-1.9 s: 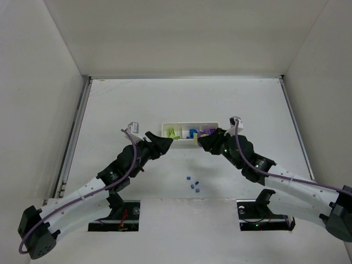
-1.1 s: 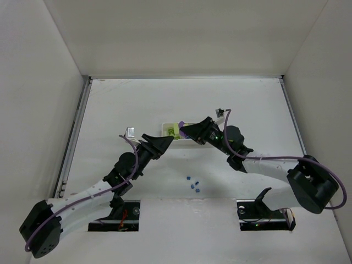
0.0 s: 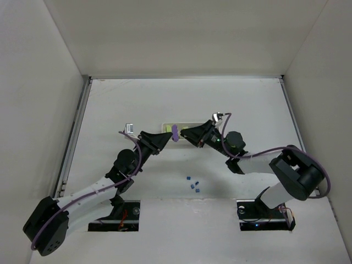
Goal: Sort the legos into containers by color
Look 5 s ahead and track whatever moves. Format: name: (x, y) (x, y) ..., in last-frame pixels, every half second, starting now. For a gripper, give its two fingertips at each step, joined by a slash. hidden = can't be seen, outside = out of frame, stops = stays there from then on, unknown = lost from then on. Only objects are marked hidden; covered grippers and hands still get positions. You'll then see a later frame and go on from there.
purple rounded lego: (175, 133) (175, 130) (167, 129) (161, 132) (162, 134) (165, 132) (169, 132) (173, 131) (177, 130) (187, 128) (201, 130)
lime green lego: (169, 129) (170, 126) (161, 126) (155, 129) (156, 130) (159, 129) (163, 128) (164, 128) (165, 129) stops
lime green lego: (185, 129) (193, 130) (181, 133) (168, 135) (170, 136) (172, 136) hidden hidden hidden (172, 136) (172, 136)
robot's left gripper: (168, 134)/(171, 132) (170, 130)/(175, 128) (154, 125)/(158, 124) (154, 135)/(158, 133) (154, 135)/(157, 132) (159, 133)/(161, 130) (164, 133)/(165, 130) (165, 133)/(166, 130) (165, 133)/(166, 130) (164, 134)/(166, 132) (166, 134)/(170, 131)
robot's right gripper: (181, 130)/(181, 133) (191, 131)/(193, 133) (171, 134)/(175, 134) (167, 129)/(174, 129) (171, 128)/(181, 128) (174, 127)/(179, 129) (172, 127)/(172, 130) (171, 127)/(171, 129) (170, 126)/(171, 128) (197, 121)/(198, 123) (211, 126)/(216, 127)

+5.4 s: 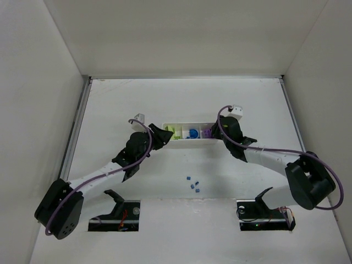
lime green lego: (169, 129) (170, 128) hidden hidden (177, 131) stops
robot's left gripper: (167, 134)/(171, 132) (169, 132)/(174, 131) (173, 131)/(179, 131) (172, 131)/(179, 131) (168, 127)/(178, 127) (172, 148)/(179, 150) (174, 162)/(182, 164) (176, 168)/(186, 171) (183, 175)/(192, 180) stops
robot's right gripper: (213, 127)/(219, 128) (209, 126)/(219, 127) (207, 131)/(216, 132) (202, 142)/(210, 142) (195, 173)/(199, 171) (195, 185)/(200, 183) (195, 183)/(200, 181) (197, 176)/(199, 175) (208, 141)/(210, 141) (193, 129)/(196, 129) (198, 128)/(204, 129)

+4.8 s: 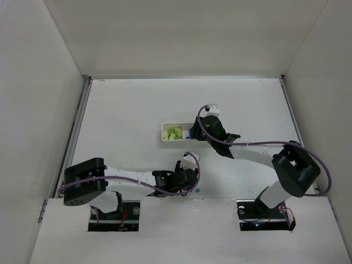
robot's left gripper: (186, 176)/(194, 180) (186, 177)/(192, 180) (188, 176)/(192, 178) (186, 173)/(190, 175) (187, 134)/(191, 135) (188, 130)/(193, 131) (181, 128)/(188, 129) (162, 137)/(170, 138) (172, 162)/(183, 165) (184, 177)/(194, 184) (192, 184)/(201, 193)
robot's right gripper: (192, 129)/(198, 130) (204, 136)/(210, 137) (204, 146)/(209, 147) (208, 157)/(213, 158) (203, 167)/(209, 167) (193, 183)/(198, 181) (189, 186)/(193, 183) (189, 185)/(190, 184) (192, 146)/(193, 146) (189, 131)/(194, 131) (193, 127)/(199, 127)

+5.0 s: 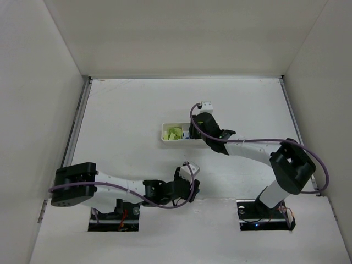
robot's left gripper: (189, 181)/(199, 189) (196, 188)/(204, 196) (200, 187)/(206, 194) (199, 187)/(203, 192) (198, 185)/(203, 190) (197, 186)/(201, 190) (196, 187)/(199, 190) (191, 163)/(194, 165) (188, 134)/(191, 135) (185, 127)/(198, 130) (149, 120)/(171, 119)
robot's right gripper: (190, 128)/(196, 128) (197, 128)/(203, 128) (204, 126)/(210, 126) (205, 128)/(211, 128) (207, 128)/(212, 128) (207, 128)/(213, 129) (208, 127)/(214, 127) (224, 122)/(233, 125) (242, 126)/(251, 133) (240, 125)/(248, 131) (242, 126)/(247, 130)

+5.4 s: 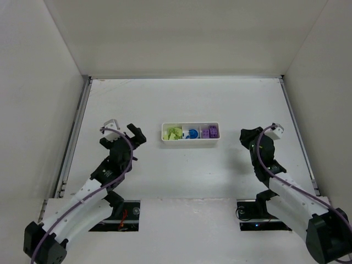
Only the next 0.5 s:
robot's left gripper: (120, 137)/(139, 128) (114, 157)/(129, 143)

